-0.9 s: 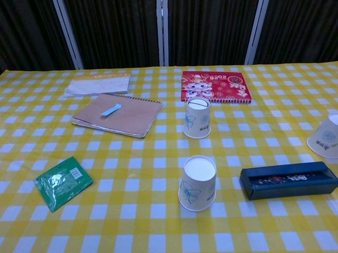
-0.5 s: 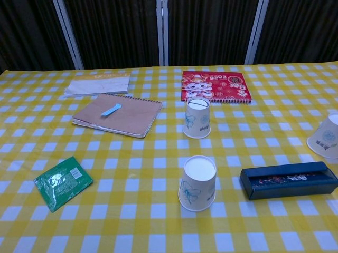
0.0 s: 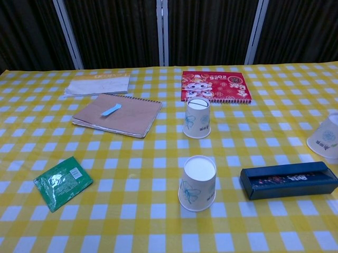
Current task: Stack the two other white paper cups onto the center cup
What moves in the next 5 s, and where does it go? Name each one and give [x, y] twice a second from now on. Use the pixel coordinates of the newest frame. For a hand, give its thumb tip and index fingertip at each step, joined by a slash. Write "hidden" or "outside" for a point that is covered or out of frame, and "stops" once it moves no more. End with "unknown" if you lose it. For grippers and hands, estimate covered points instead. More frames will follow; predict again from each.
white paper cup: [328, 136] [328, 136] [323, 129] [298, 106] [242, 78] [213, 87] [202, 104] [198, 115] stops
right robot hand: outside [337, 132]/[325, 105] [337, 126]/[325, 106] [315, 101]/[300, 85] [256, 72]/[242, 54] [225, 81]/[211, 63] [216, 92]/[194, 62] [226, 90]/[193, 47] [316, 70]/[292, 27] outside outside
left robot hand: outside outside outside outside outside outside outside outside outside [64, 164]/[124, 87] [137, 180]/[201, 115]

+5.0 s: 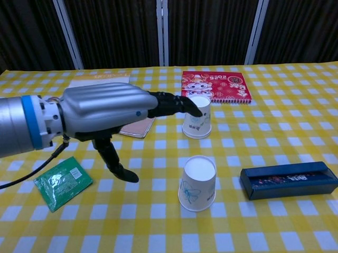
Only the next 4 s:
white paper cup: [198, 183] [198, 183] [196, 170] [189, 99] [182, 80] [191, 88] [198, 92] [198, 104] [198, 112]
left robot hand: [137, 180]/[201, 115] [184, 186]/[236, 149] [186, 170]/[212, 148] [180, 98]/[198, 73] [176, 78]/[186, 55] [187, 85]/[196, 62] [191, 87]/[201, 59] [181, 80]/[198, 34] [174, 75]/[196, 19]

